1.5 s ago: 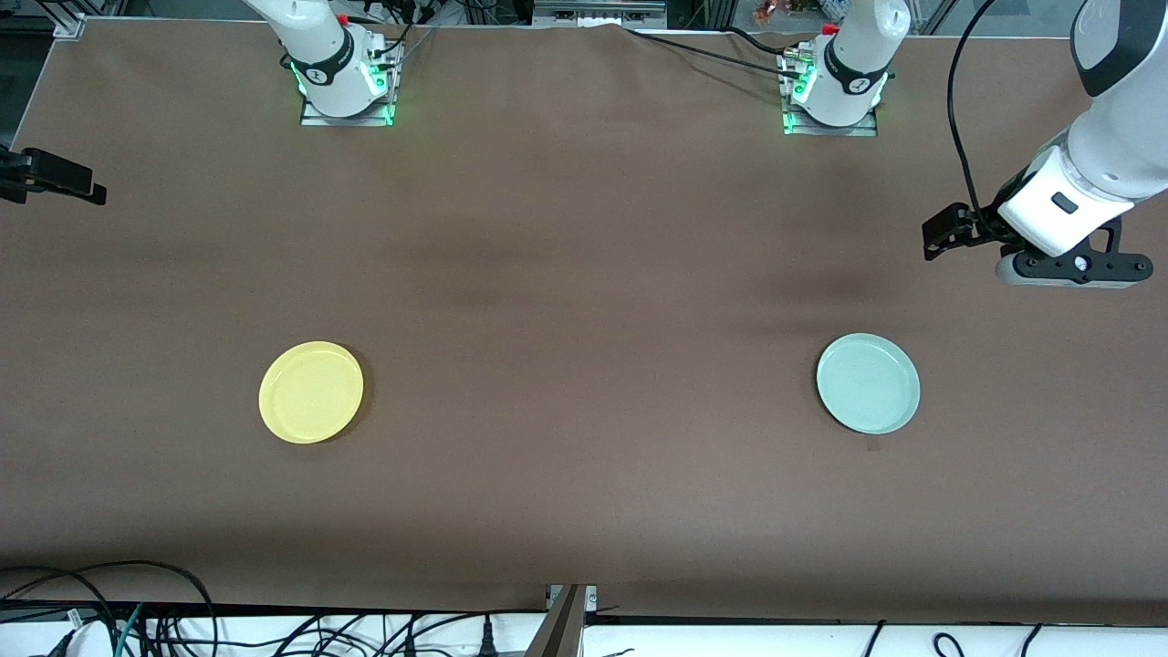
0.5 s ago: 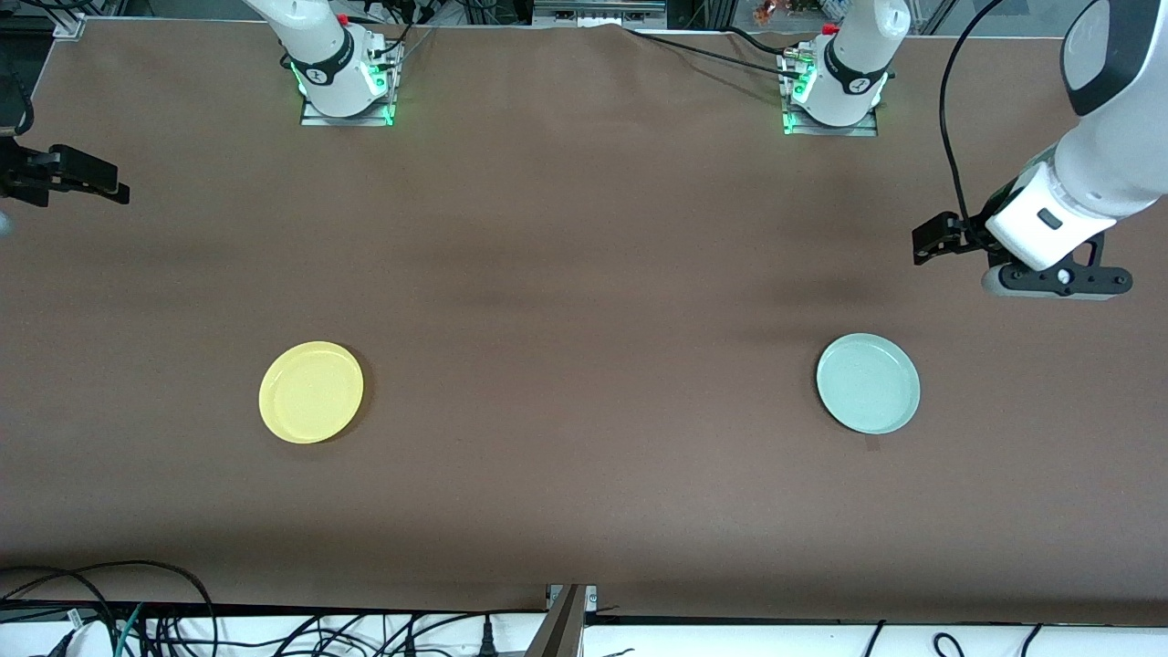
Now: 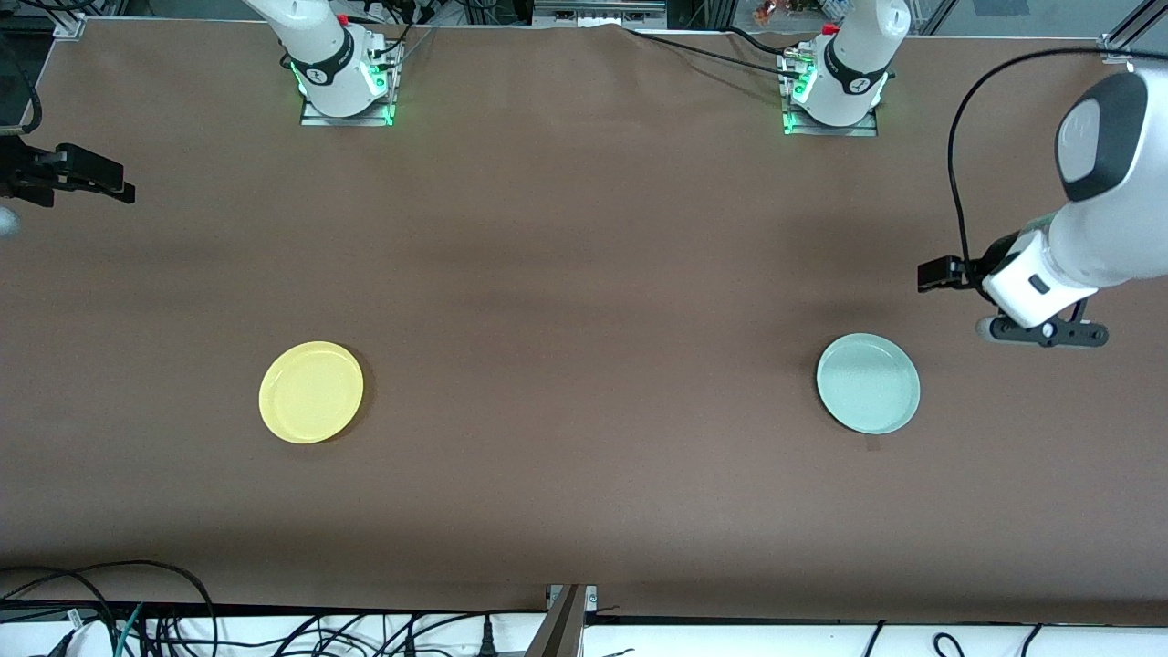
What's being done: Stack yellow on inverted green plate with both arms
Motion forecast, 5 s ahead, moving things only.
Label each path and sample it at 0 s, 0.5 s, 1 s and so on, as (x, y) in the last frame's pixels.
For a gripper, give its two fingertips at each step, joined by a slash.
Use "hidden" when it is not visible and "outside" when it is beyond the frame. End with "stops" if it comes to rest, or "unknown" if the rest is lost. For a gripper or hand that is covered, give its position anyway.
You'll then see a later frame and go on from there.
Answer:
pale green plate: (867, 383) (867, 383) (867, 383) (867, 383) (862, 384) (846, 387) (807, 374) (765, 360) (736, 349) (705, 337) (677, 330)
robot's left gripper: (920, 286)/(983, 292) (916, 354)/(970, 371) (908, 383)/(953, 412) (894, 391)/(923, 410) (905, 402)/(907, 404) (896, 420)/(897, 421) (860, 401)/(862, 402) (800, 351)/(802, 352) (756, 323)/(757, 323) (716, 309)/(717, 309) (683, 309)/(694, 301)
robot's right gripper: (55, 199)/(129, 195) (59, 202)/(132, 198) (53, 201)/(127, 199) (53, 201)/(126, 199) (53, 201)/(126, 199) (41, 199)/(115, 198) (38, 198)/(111, 198) stops

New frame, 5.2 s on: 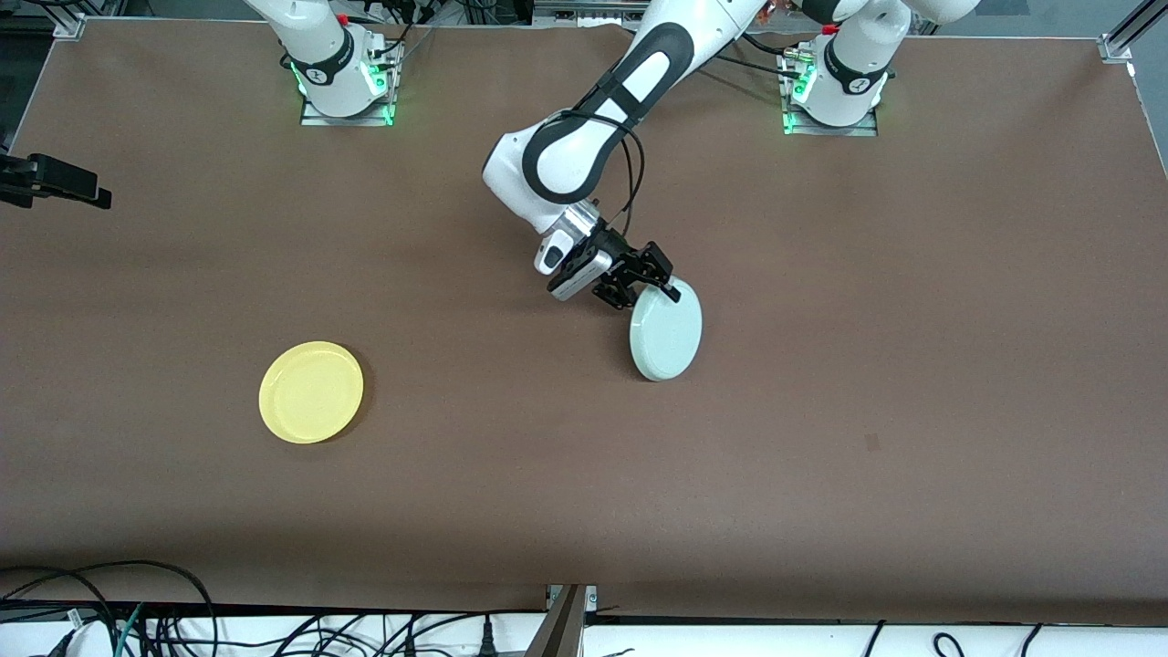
yellow plate: (310, 392) (310, 392) (310, 392) (310, 392) (310, 392) (310, 390) (310, 388) (350, 390) (436, 397) (515, 387) (587, 362)
robot's left gripper: (653, 313)/(677, 298) (584, 315)/(631, 295) (636, 353)/(690, 335) (782, 362)/(848, 354) (885, 309)/(957, 315) (929, 265)/(1000, 271) (929, 254)/(1000, 260) stops
robot's right gripper: (33, 199)/(105, 201) (69, 226)/(136, 227) (120, 282)/(179, 283) (200, 355)/(248, 358) (229, 368)/(273, 373) (240, 371)/(279, 376) (261, 376)/(272, 377) (275, 391)/(276, 391) (365, 391)/(366, 391) (518, 364)/(519, 365) (596, 331)/(597, 331)

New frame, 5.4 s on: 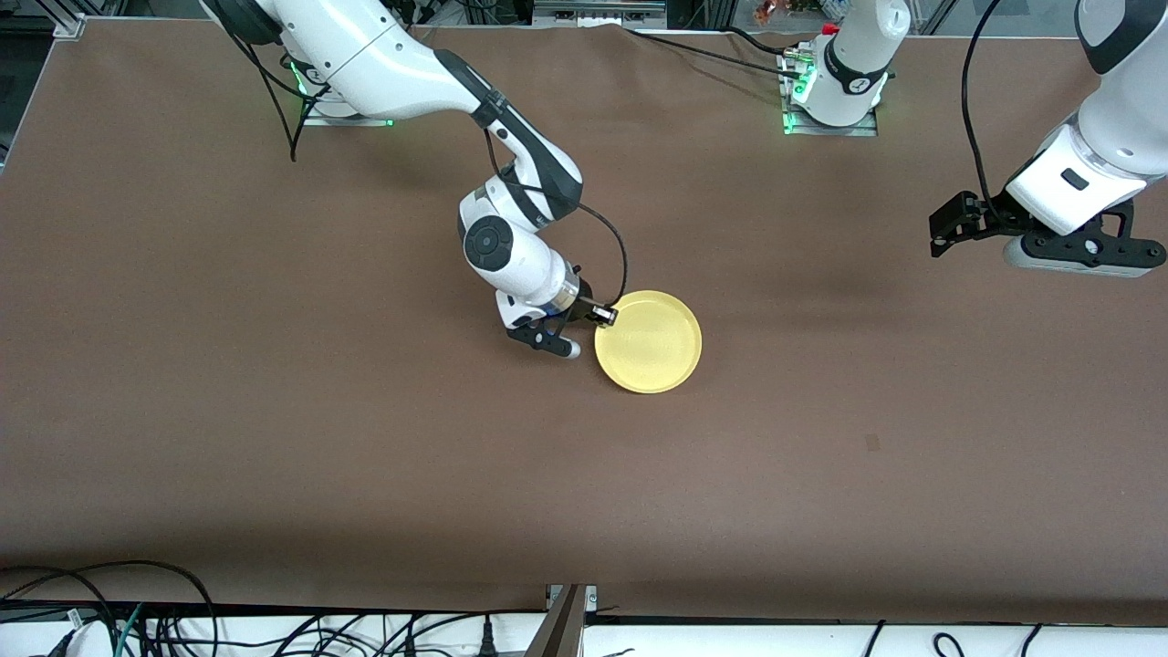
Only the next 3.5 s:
robot's right gripper: (604, 323)/(605, 324) (607, 316)/(611, 317) (558, 329)/(594, 340) (375, 344)/(428, 349) (210, 325)/(269, 327) (83, 247)/(158, 251) (43, 188)/(120, 194) unknown

